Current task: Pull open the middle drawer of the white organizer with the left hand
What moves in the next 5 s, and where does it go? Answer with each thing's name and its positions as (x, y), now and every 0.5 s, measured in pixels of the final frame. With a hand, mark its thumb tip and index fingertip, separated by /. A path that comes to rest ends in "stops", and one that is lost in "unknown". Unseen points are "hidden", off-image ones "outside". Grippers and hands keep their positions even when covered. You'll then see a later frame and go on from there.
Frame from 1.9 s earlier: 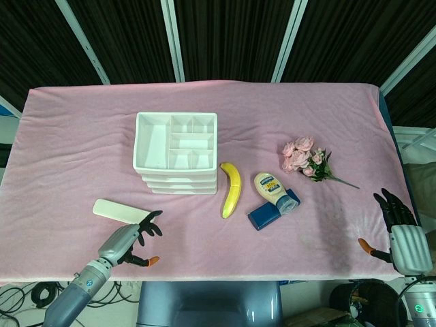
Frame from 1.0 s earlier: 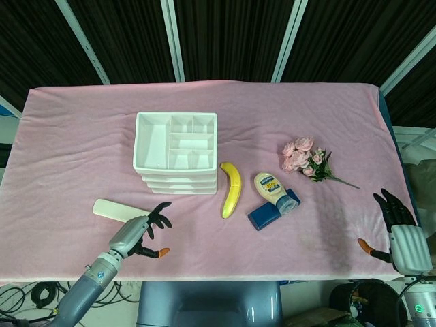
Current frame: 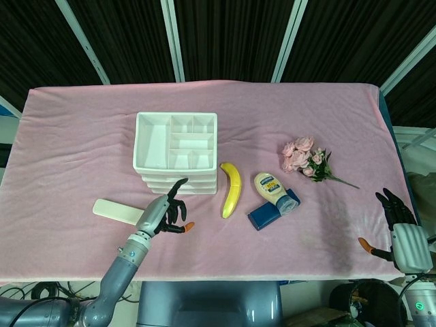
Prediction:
clear plastic middle drawer: (178, 162) (178, 162) (180, 162) (181, 164) (179, 171) (179, 172) (179, 172) (179, 172) (179, 172) (179, 179) (178, 188)
small motor with green circuit board: hidden hidden hidden hidden (176, 178) (176, 178) (176, 178) (176, 178) (176, 178) (175, 186) (174, 195)
teal binder clip: hidden hidden hidden hidden (159, 181) (159, 181) (159, 181) (159, 181) (159, 181) (158, 189) (157, 197)
left robot hand: (193, 223)/(187, 179) (197, 221)/(189, 179) (201, 219)/(191, 178) (201, 220)/(193, 182) (197, 235)/(192, 194) (178, 252)/(181, 207) (165, 230)/(172, 193) (154, 212)/(161, 181) (145, 209)/(151, 187) (140, 214)/(144, 198) (138, 223)/(143, 208)

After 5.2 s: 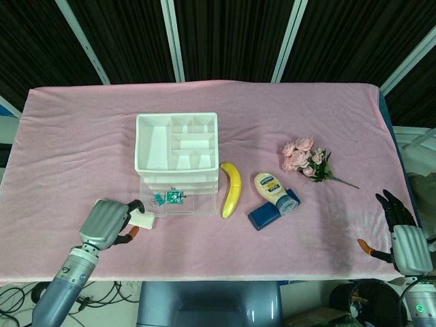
left robot hand: (138, 227)/(143, 212) (144, 223)/(154, 188) (151, 200)/(174, 171) (157, 202)/(180, 180) (163, 202)/(184, 187) (168, 202)/(189, 189) (172, 202)/(193, 191) (170, 203)/(189, 192) (169, 201)/(187, 191) (164, 194)/(184, 183) (132, 189)/(150, 175)

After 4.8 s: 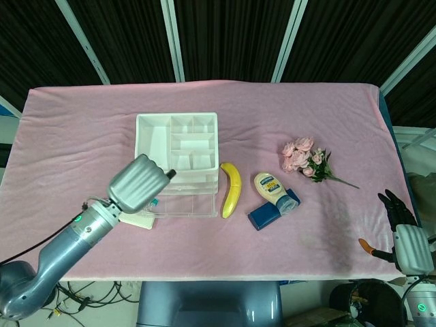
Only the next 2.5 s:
left robot hand: (154, 187)/(174, 173) (99, 192)/(114, 177) (94, 209)/(108, 200) (115, 213)/(130, 203) (116, 216)/(134, 200) (97, 214)/(123, 183)

